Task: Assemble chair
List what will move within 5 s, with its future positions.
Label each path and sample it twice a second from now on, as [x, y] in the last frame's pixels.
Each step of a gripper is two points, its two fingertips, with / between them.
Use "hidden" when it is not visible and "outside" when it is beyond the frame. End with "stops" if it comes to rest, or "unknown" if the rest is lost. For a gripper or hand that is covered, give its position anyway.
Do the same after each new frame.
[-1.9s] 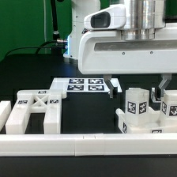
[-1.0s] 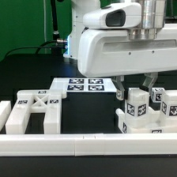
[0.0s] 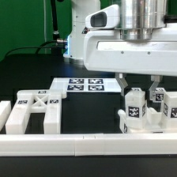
white chair leg: [136, 110] [138, 111] [139, 112] stops
white chair leg: [171, 111] [173, 112] [174, 113] stops
gripper: [130, 97]/[145, 98] [140, 98]/[151, 101] [132, 96]/[154, 101] [124, 98]/[160, 102] [121, 103]/[157, 102] [122, 104]/[152, 100] [130, 102]/[145, 101] [131, 102]/[148, 102] [135, 101]/[150, 104] [135, 100]/[151, 105] [126, 99]/[161, 104]

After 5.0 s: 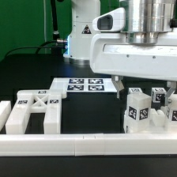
gripper: [126, 99]/[161, 104] [121, 101]/[158, 103] [123, 104]/[156, 102] [130, 104]/[147, 102] [131, 103]/[147, 102] [132, 102]/[149, 104] [134, 102]/[148, 106] [124, 101]/[157, 107] [119, 103]/[157, 105] [120, 105]/[153, 104] [123, 106]/[151, 103]

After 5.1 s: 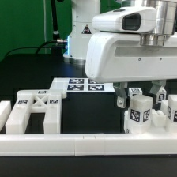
white chair leg: [140, 114] [138, 115] [140, 115] [139, 115] [140, 114] [140, 114] [140, 114] [140, 114] [140, 114] [136, 113] [132, 111]
white chair leg: [174, 114] [172, 114] [173, 114] [174, 114] [174, 114] [174, 114] [174, 114] [174, 114] [174, 114] [172, 114] [170, 113]
white chair seat: [155, 128] [152, 128] [153, 128] [154, 128] [155, 128] [155, 128] [155, 128] [155, 128] [155, 128] [153, 127] [150, 126]
gripper: [126, 106]/[149, 103] [131, 105]/[145, 104] [131, 104]/[148, 105] [133, 103]/[149, 106] [135, 102]/[146, 106] [132, 101]/[149, 107] [123, 101]/[156, 107] [118, 104]/[156, 105] [119, 105]/[152, 103] [128, 104]/[144, 104] [125, 101]/[141, 103]

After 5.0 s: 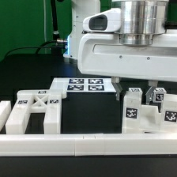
white chair leg: [132, 111] [130, 110] [130, 110] [130, 110] [130, 110] [130, 110] [130, 110] [130, 110] [130, 111] [128, 101] [121, 78]
white chair leg: [170, 113] [168, 113] [168, 113] [168, 113] [168, 113] [168, 113] [168, 113] [168, 112] [168, 111] [165, 100] [159, 76]
white chair seat: [150, 126] [148, 126] [148, 126] [148, 126] [148, 126] [148, 126] [148, 126] [148, 126] [147, 126] [143, 117] [137, 96]
gripper: [125, 101]/[141, 103] [115, 95]/[147, 98] [119, 72]/[155, 73] [117, 78]/[152, 79] [111, 95]/[145, 98] [110, 101]/[143, 105] [108, 113]/[140, 116] [108, 121]/[139, 124] [114, 123]/[133, 125] [116, 123]/[131, 124] [107, 96]/[123, 97]

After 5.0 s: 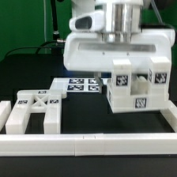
white chair leg: [121, 78] [116, 79] [100, 79] [93, 92] [86, 105] [85, 111] [86, 112] stops
white chair leg: [159, 76] [154, 77] [138, 76] [129, 90] [120, 104] [115, 114] [113, 118] stops
white chair seat: [137, 96] [133, 95] [120, 89] [112, 91] [104, 93] [105, 95] [107, 95] stops
gripper: [107, 96]/[123, 97] [103, 92]/[119, 93] [94, 77]/[108, 79] [86, 80]/[100, 83] [81, 82]/[94, 85] [76, 87]/[99, 93] [69, 86]/[96, 94] [66, 86]/[94, 94] [66, 84]/[95, 91] [58, 94]/[90, 96] [49, 97]/[81, 98]

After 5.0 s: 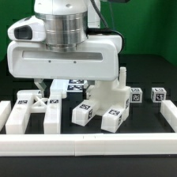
white chair backrest: [37, 109] [37, 109] [37, 109] [37, 109] [37, 109] [37, 109] [34, 101] [34, 81] [40, 56] [50, 54] [62, 50]
gripper: [49, 97]/[81, 98] [35, 109]/[69, 109] [35, 116]/[68, 116] [35, 120]/[67, 120] [35, 124]/[67, 124] [39, 125]/[65, 124] [43, 124]/[57, 124] [39, 97]/[54, 96] [48, 68]/[63, 67] [48, 69]/[62, 69] [76, 52]/[90, 53]

